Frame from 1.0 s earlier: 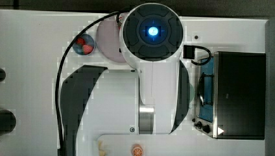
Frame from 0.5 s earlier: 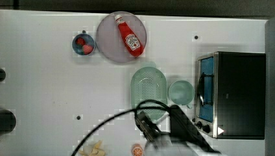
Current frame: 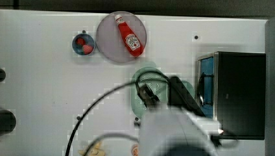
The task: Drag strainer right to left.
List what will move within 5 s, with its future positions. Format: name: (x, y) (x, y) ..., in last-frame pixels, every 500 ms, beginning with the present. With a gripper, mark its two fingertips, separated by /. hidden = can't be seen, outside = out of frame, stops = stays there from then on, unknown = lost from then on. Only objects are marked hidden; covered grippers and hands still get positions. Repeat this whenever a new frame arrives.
green oval strainer: (149, 94) (149, 94) (149, 94) (148, 94) (145, 95) (139, 92) (120, 94) (101, 95) (90, 93) (76, 92) (68, 92)
gripper: (165, 119)/(147, 93) (146, 115)/(138, 95) (144, 100)/(141, 82) (141, 100)/(139, 83) (134, 103)/(133, 86) (128, 102)/(128, 85) (107, 104)/(107, 86) (88, 105)/(87, 88) (77, 101)/(77, 83) (68, 99)/(69, 82) (58, 100)/(59, 83)

